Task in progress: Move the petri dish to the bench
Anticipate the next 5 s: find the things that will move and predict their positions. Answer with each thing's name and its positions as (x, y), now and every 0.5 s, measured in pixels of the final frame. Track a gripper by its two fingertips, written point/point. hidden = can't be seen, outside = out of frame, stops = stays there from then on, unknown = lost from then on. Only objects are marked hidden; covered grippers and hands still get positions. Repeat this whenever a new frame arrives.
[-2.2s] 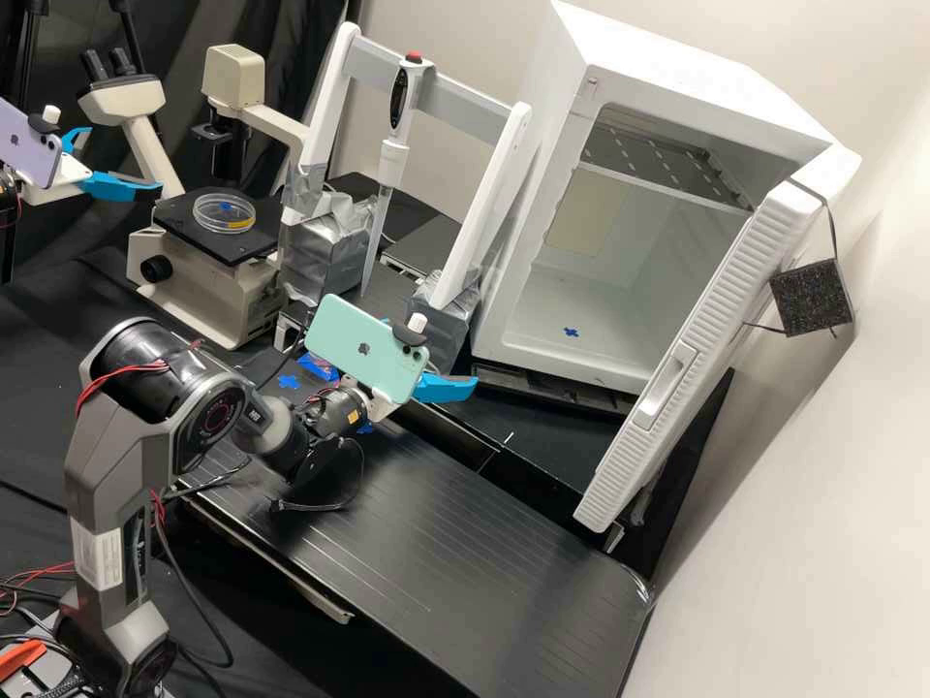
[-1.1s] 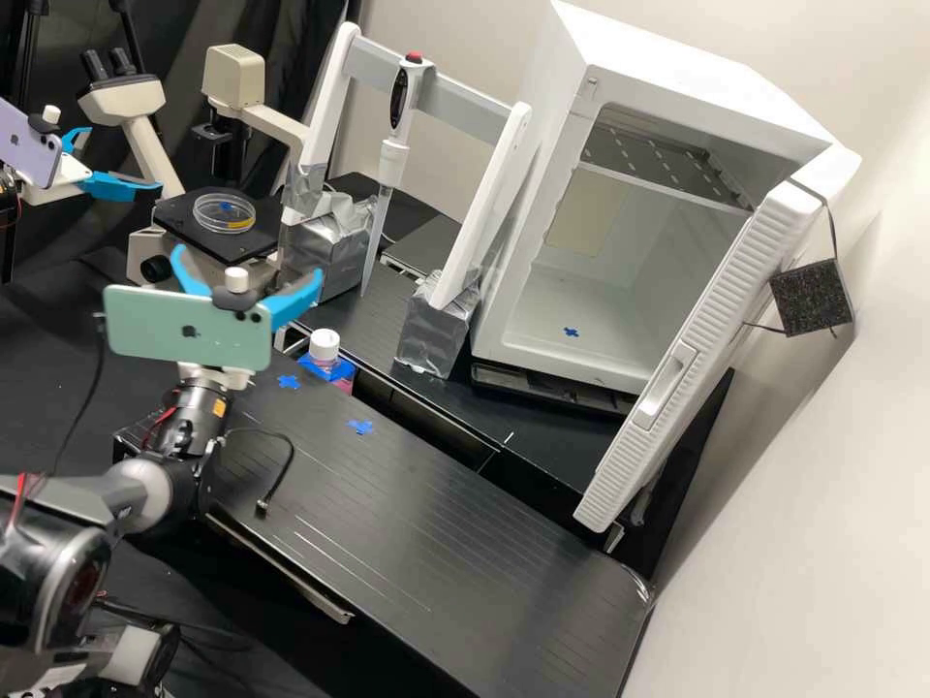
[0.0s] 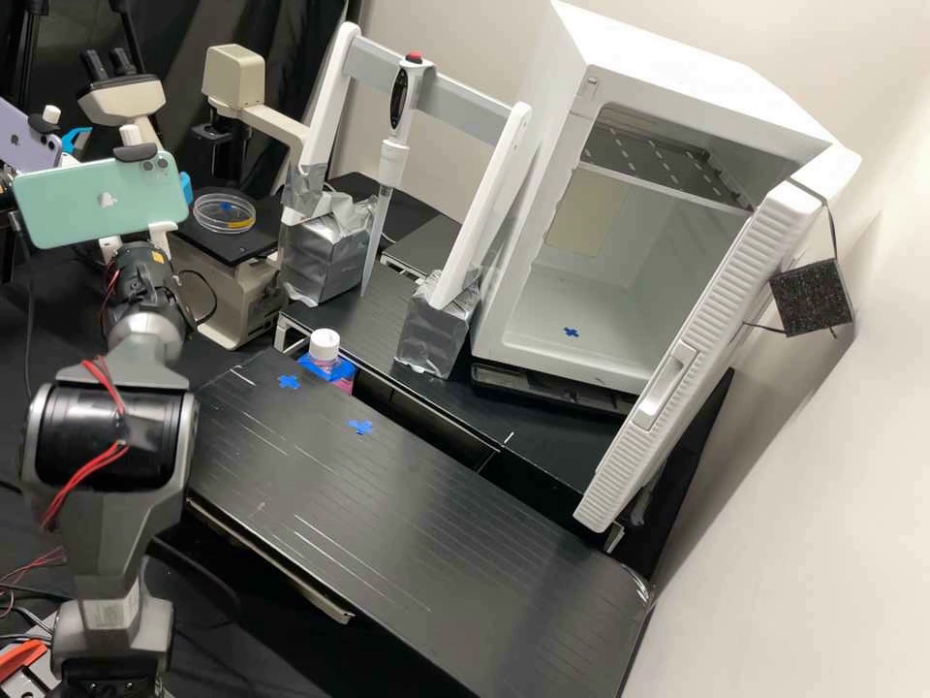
robot's right gripper: (184, 178)/(63, 189) (216, 171)/(107, 162) (255, 185)/(154, 176) (269, 198)/(172, 190) (277, 202)/(182, 194) (263, 205)/(199, 199) stops

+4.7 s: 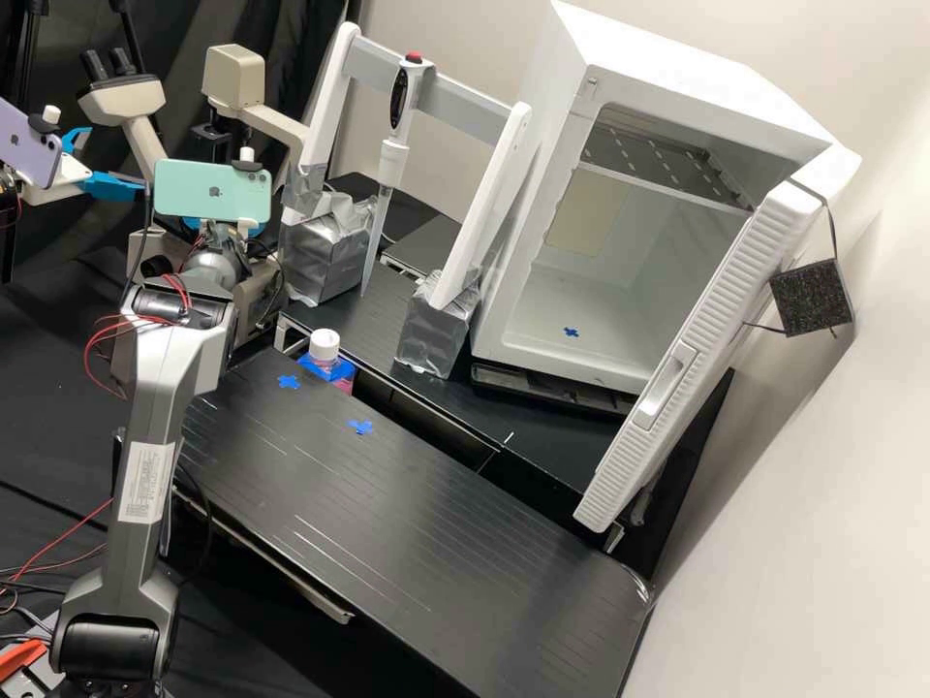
clear petri dish: (224, 212) hidden hidden hidden hidden hidden hidden (288, 364) (312, 376) (344, 400) (357, 420)
robot's right gripper: (260, 217)/(200, 206) (263, 199)/(201, 185) (259, 199)/(196, 186) (254, 221)/(191, 208) (249, 231)/(184, 218) (248, 244)/(182, 231) (228, 261)/(153, 246) (299, 340)/(228, 320) (355, 384)/(287, 362) (391, 417)/(325, 391) (410, 447)/(310, 400)

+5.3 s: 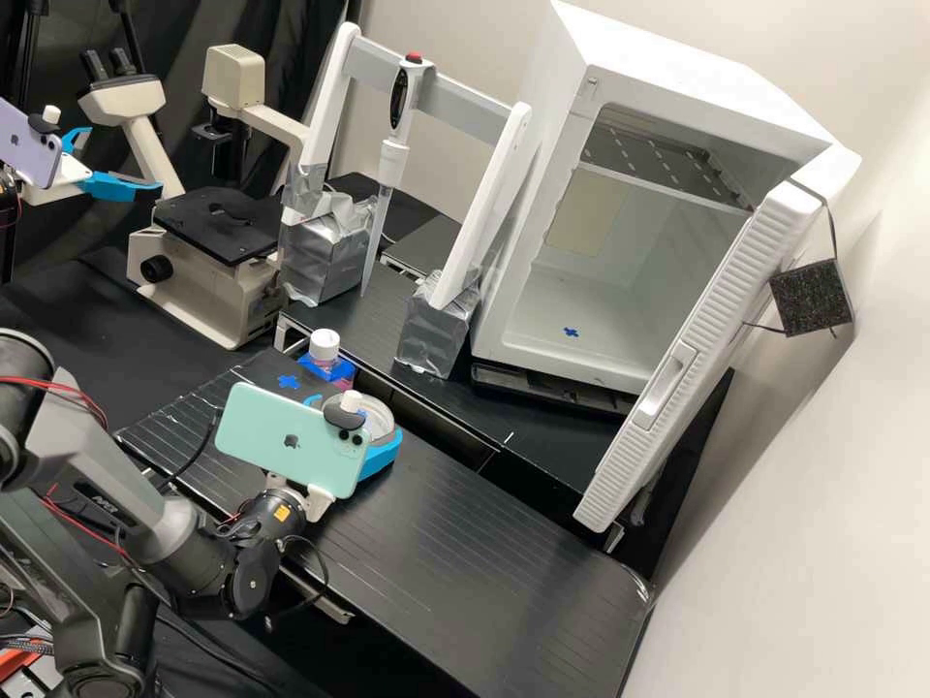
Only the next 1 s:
robot's right gripper: (410, 448)/(310, 402) (426, 421)/(327, 372) (377, 349)/(251, 264)

